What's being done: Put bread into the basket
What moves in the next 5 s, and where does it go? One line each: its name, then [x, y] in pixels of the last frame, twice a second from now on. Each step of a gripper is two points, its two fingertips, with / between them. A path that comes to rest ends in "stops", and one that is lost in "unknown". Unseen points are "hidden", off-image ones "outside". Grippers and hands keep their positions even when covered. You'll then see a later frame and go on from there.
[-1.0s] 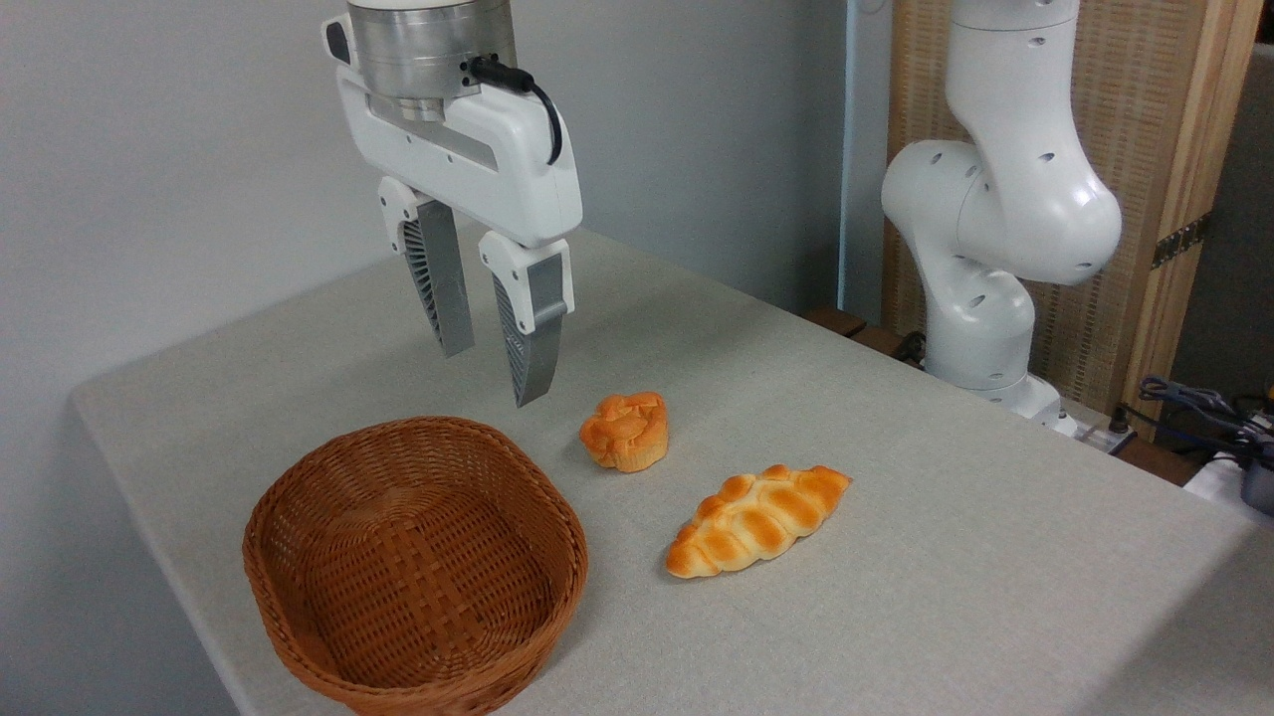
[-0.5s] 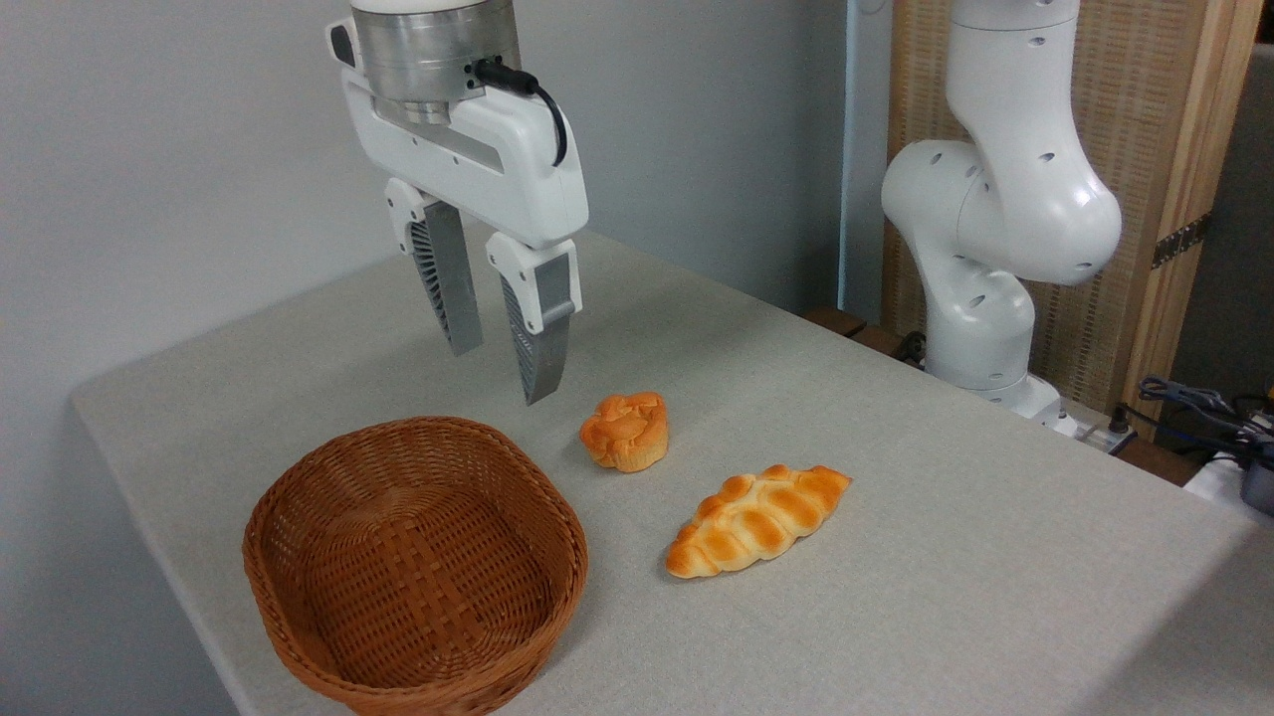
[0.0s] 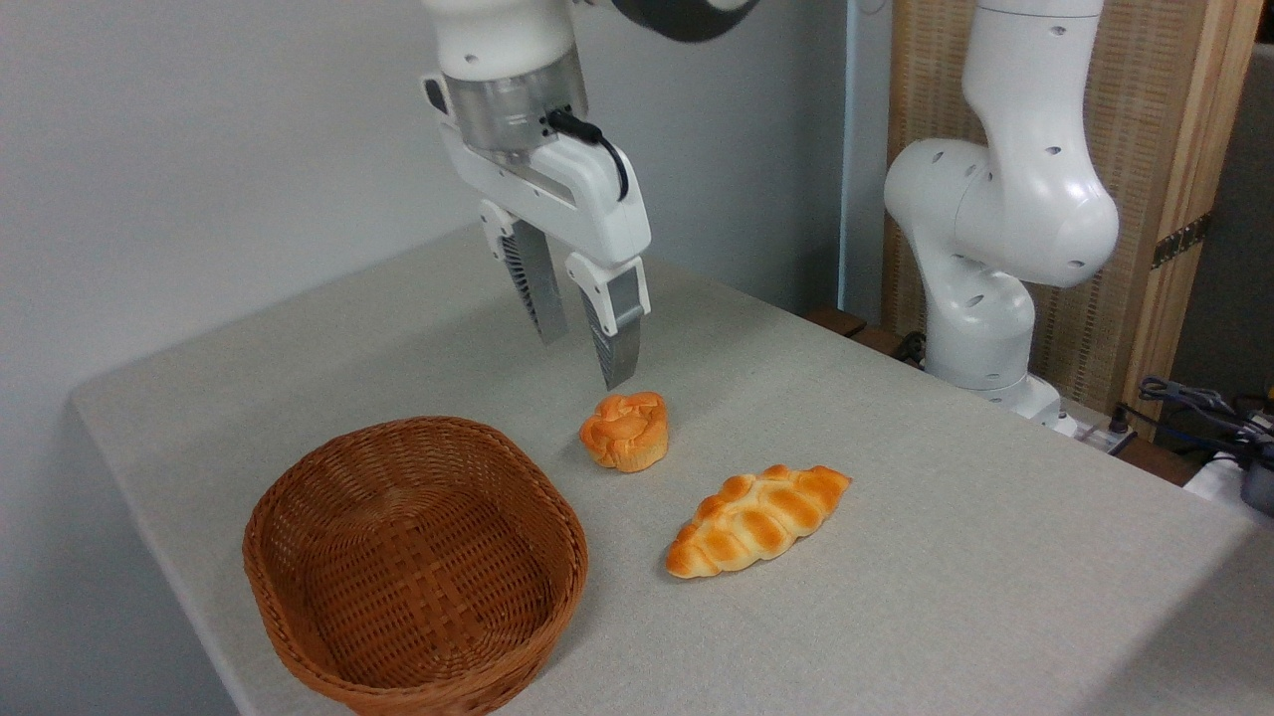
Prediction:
round orange bread roll: [625, 432] [625, 432] [625, 432] [624, 431] [617, 421] [562, 421] [449, 453] [389, 481] [391, 501] [392, 517] [392, 517]
white gripper with gray fingers: [553, 340]/[619, 382] [593, 380]/[641, 424] [601, 394]/[645, 440] [602, 403]/[639, 442] [601, 399]/[628, 426] [550, 398]/[572, 421] [437, 428]/[460, 455] [365, 440]/[395, 473] [343, 417]/[387, 461] [338, 393]/[396, 447] [405, 370]/[472, 424]

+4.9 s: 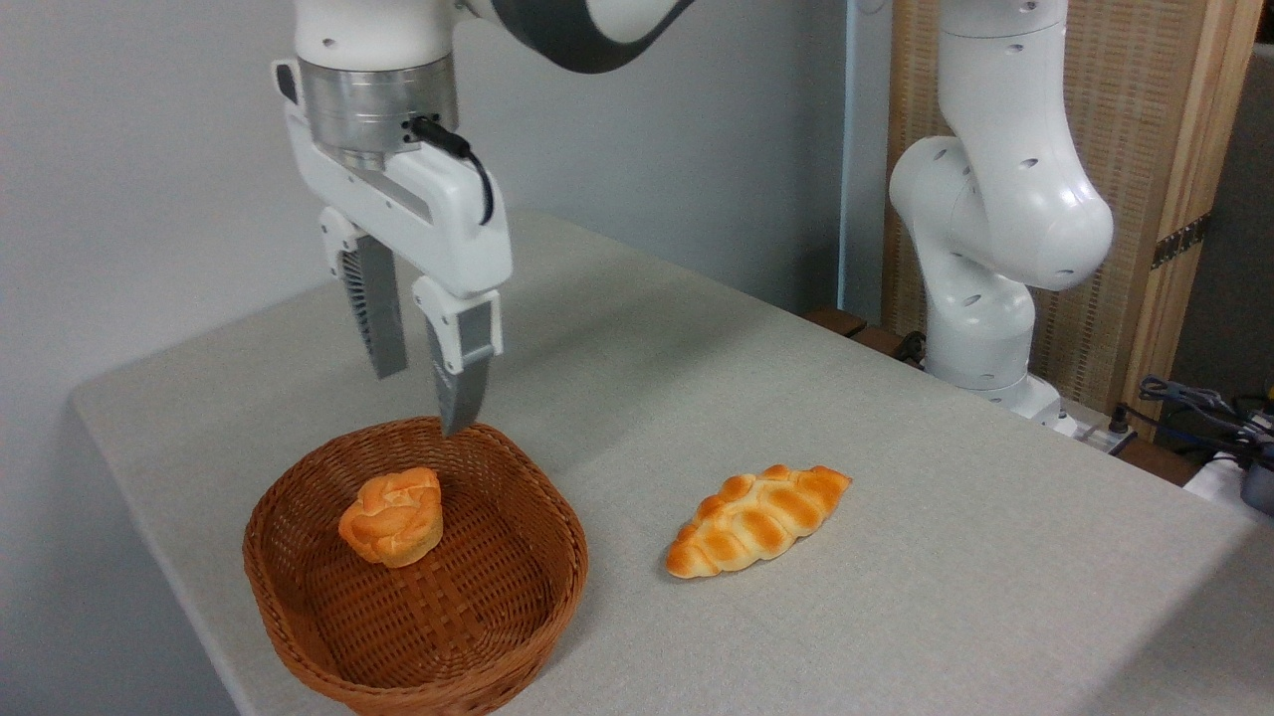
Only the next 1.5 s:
white gripper with gray fingers: [392, 372]/[458, 430] [457, 361]/[527, 401] [472, 362]/[548, 398] [478, 364]/[557, 398]

